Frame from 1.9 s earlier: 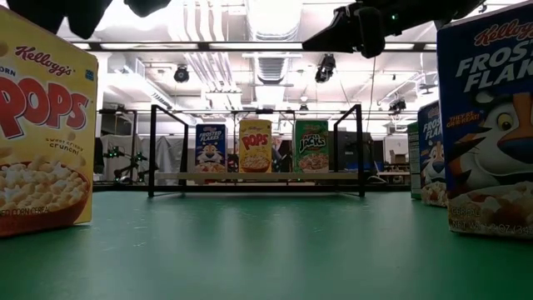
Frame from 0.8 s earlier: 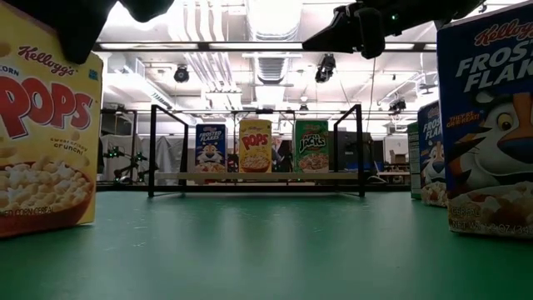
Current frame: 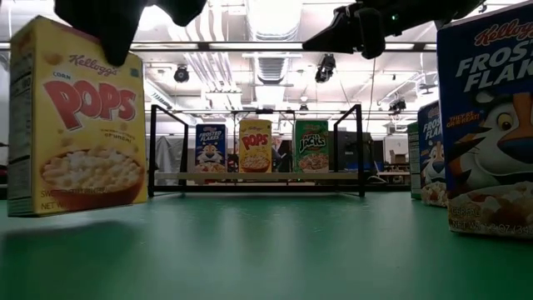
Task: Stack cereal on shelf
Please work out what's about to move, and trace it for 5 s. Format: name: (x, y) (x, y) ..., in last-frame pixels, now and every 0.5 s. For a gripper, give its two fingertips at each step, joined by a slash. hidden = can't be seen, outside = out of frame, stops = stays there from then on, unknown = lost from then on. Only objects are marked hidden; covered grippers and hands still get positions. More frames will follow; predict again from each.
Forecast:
yellow Corn Pops cereal box: (77, 119) (118, 103) (200, 73) (243, 81) (249, 118) (248, 136) (251, 140) (257, 142) (261, 143) stops
robot's left gripper: (99, 76)/(111, 62) (134, 70)/(138, 56) (220, 20)/(220, 12) (243, 55)/(242, 54) (250, 93)/(248, 92) (250, 110)/(248, 110) (250, 112)/(248, 111) (249, 112)/(248, 112) (256, 95)/(256, 95) (272, 92)/(272, 92) (263, 114)/(263, 114)
robot's right gripper: (303, 47)/(303, 47) (304, 52)/(304, 52) (323, 58)/(323, 58) (328, 60)/(328, 60) (328, 60)/(328, 60) (328, 62)/(328, 62) (328, 67)/(328, 67) stops

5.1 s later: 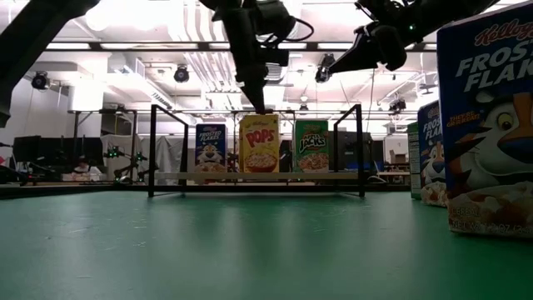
robot's left gripper: (262, 114)/(262, 114) (255, 112)/(255, 112) (265, 107)/(265, 107) (284, 105)/(284, 105) (282, 116)/(282, 116) (280, 116)/(280, 116) (276, 117)/(276, 117) (256, 92)/(256, 92) (226, 103)/(226, 103) (227, 122)/(227, 122) (232, 121)/(232, 121)

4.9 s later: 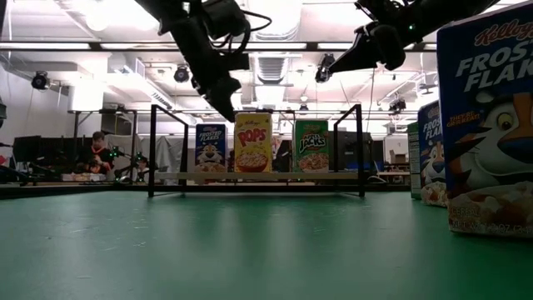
robot's left gripper: (232, 121)/(232, 121) (233, 122)/(233, 122) (233, 121)/(233, 121) (234, 121)/(234, 121) (228, 114)/(228, 114) (232, 60)/(232, 60) (228, 51)/(228, 51) stops
robot's right gripper: (329, 70)/(329, 70) (329, 70)/(329, 70) (329, 70)/(329, 70) (329, 70)/(329, 70) (329, 70)/(329, 70) (326, 46)/(326, 46) (378, 54)/(378, 54) (464, 78)/(465, 79) (454, 94)/(472, 102) (446, 86)/(468, 96) (442, 88)/(468, 97)

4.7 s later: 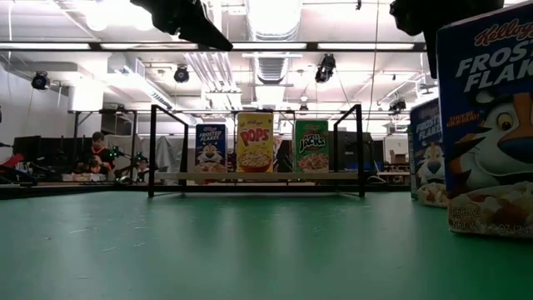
blue Frosted Flakes cereal box: (439, 152) (440, 153) (441, 153) (441, 153) (440, 152) (440, 152) (439, 152) (438, 151) (411, 127) (301, 59) (233, 51)
robot's left gripper: (231, 48)/(231, 48) (230, 49)/(230, 49) (230, 50)/(230, 50) (230, 50)/(230, 50) (229, 48)/(229, 48) (223, 28)/(223, 28) (223, 28)/(223, 28) (223, 28)/(223, 28) (214, 7)/(214, 7) outside outside
robot's right gripper: (443, 78)/(468, 89) (443, 96)/(469, 103) (439, 97)/(466, 105) (441, 112)/(465, 117) (443, 112)/(459, 116) (439, 113)/(454, 116) (438, 115)/(453, 119) (438, 116)/(450, 119) (405, 93)/(414, 98) (307, 29)/(315, 40) (243, 26)/(250, 34)

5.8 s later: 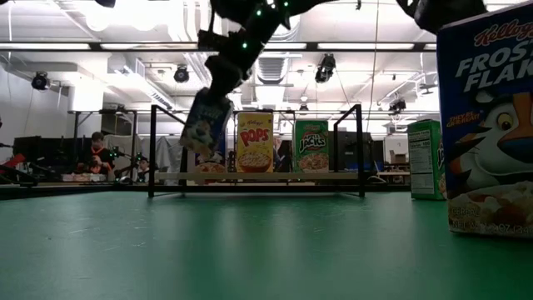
blue Frosted Flakes cereal box: (207, 122) (207, 140) stops
robot's left gripper: outside outside outside outside outside (182, 1)/(182, 1) (201, 26)/(201, 26) (209, 66)/(209, 66) (209, 95)/(209, 95) (208, 116)/(207, 115) (207, 120)/(206, 120)
robot's right gripper: (211, 103)/(215, 101) (211, 119)/(216, 115) (208, 113)/(214, 110) (226, 86)/(231, 86) (241, 44)/(242, 46) (269, 42)/(270, 44) (306, 35)/(306, 36) (330, 30)/(329, 31) (344, 22)/(343, 23) stops

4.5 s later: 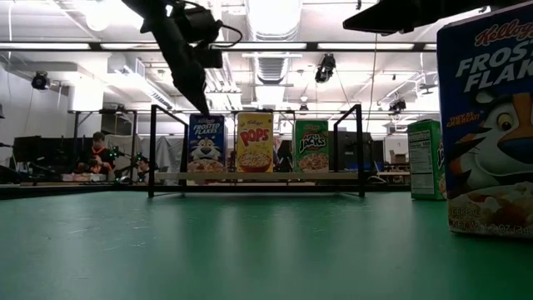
robot's left gripper: (208, 115)/(207, 114) (207, 119)/(206, 119) (207, 124)/(205, 124) (207, 123)/(204, 124) (205, 124)/(203, 125) (206, 124)/(204, 124) (207, 123)/(204, 124) (204, 114)/(200, 114) stops

